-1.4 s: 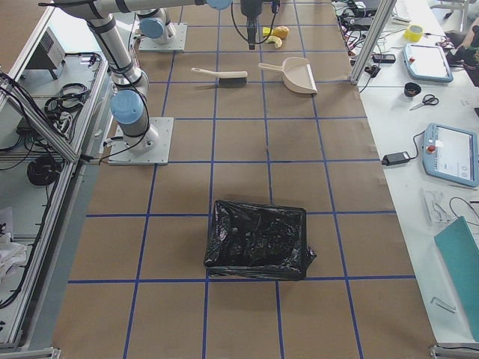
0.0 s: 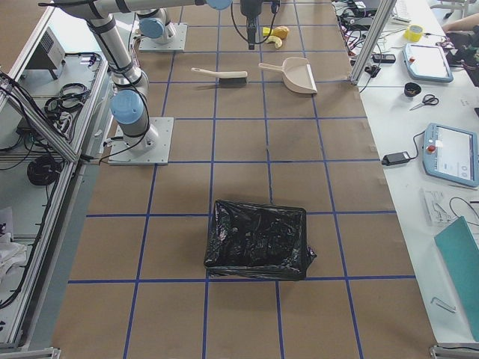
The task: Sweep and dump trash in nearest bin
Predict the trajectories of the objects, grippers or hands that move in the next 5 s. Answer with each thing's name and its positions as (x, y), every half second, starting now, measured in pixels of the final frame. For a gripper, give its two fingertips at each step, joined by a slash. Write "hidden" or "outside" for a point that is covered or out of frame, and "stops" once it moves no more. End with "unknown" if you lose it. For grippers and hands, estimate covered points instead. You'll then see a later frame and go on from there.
robot's left gripper: outside outside outside outside outside/(278, 3) (281, 8)/(284, 18) (278, 28)/(282, 38) (280, 44)/(283, 53) (276, 57)/(279, 67) (273, 63)/(276, 73) (268, 68)/(270, 76)
robot's right gripper: (252, 35)/(252, 51) (252, 35)/(252, 51) (249, 36)/(249, 51) (223, 44)/(226, 57) (208, 57)/(211, 69) (201, 68)/(204, 79) (199, 70)/(201, 80) (199, 71)/(200, 78) (199, 73)/(200, 76) (199, 70)/(199, 74) (200, 69)/(198, 72)

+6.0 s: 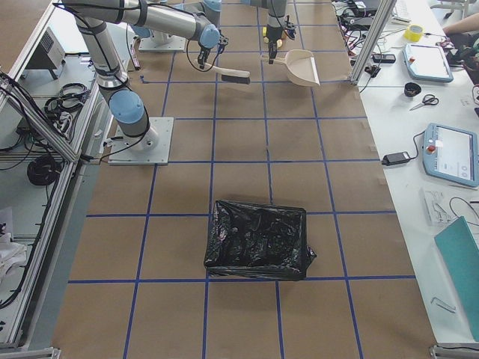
beige hand brush with dark bristles: (228, 74) (240, 71) (251, 67) (255, 64) (258, 62) (260, 60) (262, 57) (263, 55) (264, 52) (264, 45) (264, 42)
beige dustpan: (299, 67) (305, 45) (302, 28) (297, 19) (290, 14) (285, 12) (279, 9) (273, 9) (269, 11) (272, 12) (273, 14)
robot's left gripper: (269, 63)/(270, 67) (276, 41)/(276, 44) (274, 17)/(273, 21) (271, 2)/(268, 5) outside outside outside outside outside outside outside
robot's right gripper: (203, 67)/(201, 70) (215, 64)/(213, 67) (230, 58)/(227, 61) (236, 53)/(233, 55) (237, 52)/(234, 55) (237, 51)/(234, 54) (240, 47)/(237, 50) (242, 45)/(240, 48) (244, 43)/(241, 46) (244, 34)/(241, 37) (243, 32)/(240, 35)

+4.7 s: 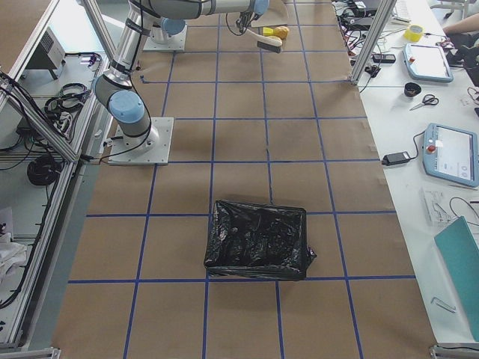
beige hand brush with dark bristles: (264, 42) (264, 42) (264, 38) (265, 34) (265, 31) (263, 28) (261, 26) (264, 27) (277, 32) (283, 34) (281, 30)
yellow sponge piece: (268, 31) (268, 31) (264, 29) (261, 26) (257, 23) (255, 20) (255, 18) (254, 16) hidden hidden hidden
pale yellow curved food piece: (274, 41) (274, 40) (272, 36) (270, 30) (268, 25) (267, 22) (267, 20) (266, 19) hidden hidden hidden
robot's right gripper: (244, 32)/(241, 35) (243, 32)/(240, 34) (244, 32)/(242, 35) (243, 32)/(241, 36) (238, 29)/(238, 32) (236, 25)/(237, 30) (232, 21)/(233, 25) (240, 19)/(238, 22) (258, 24)/(256, 28) (263, 28)/(261, 32) (254, 30)/(254, 34)

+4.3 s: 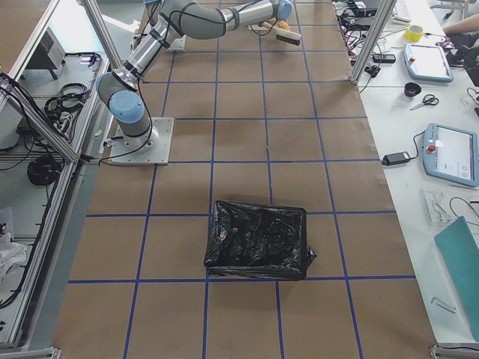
beige hand brush with dark bristles: (284, 35) (282, 31) (279, 28) (277, 24) (275, 25) (257, 39) (239, 52) (231, 61) (229, 67) (229, 72) (230, 74)
orange-brown bread roll: (283, 27) hidden hidden hidden (283, 19) (282, 12) (282, 5) hidden hidden hidden hidden
robot's right gripper: (264, 27)/(262, 30) (257, 30)/(256, 34) (251, 28)/(252, 32) (247, 23)/(249, 27) (247, 20)/(248, 24) (238, 28)/(237, 32) (215, 44)/(214, 47) (199, 60)/(198, 63) (199, 67)/(198, 70) (203, 69)/(202, 72) (203, 69)/(203, 72)

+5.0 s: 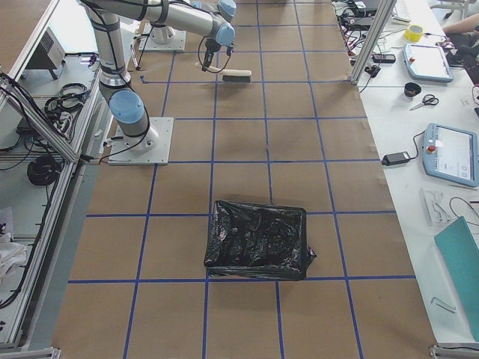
robot's right gripper: (203, 69)/(203, 72) (204, 69)/(203, 72) (205, 68)/(204, 74) (210, 64)/(208, 72) (222, 38)/(220, 50) (224, 20)/(223, 33) (243, 32)/(244, 47) (248, 44)/(250, 59) stops

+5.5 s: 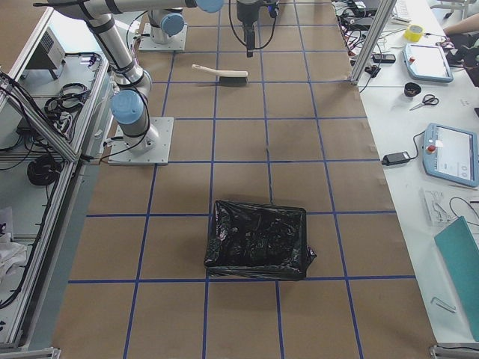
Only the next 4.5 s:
beige dustpan: hidden hidden (310, 3) (308, 16) (306, 30) (305, 43) (305, 56) (305, 66) (303, 70) (301, 74)
robot's left gripper: outside outside outside (279, 5)/(279, 9) (279, 21)/(278, 24) (274, 37)/(274, 41) (274, 53)/(274, 57) (276, 64)/(275, 67) (273, 69)/(273, 73) (271, 70)/(270, 73)

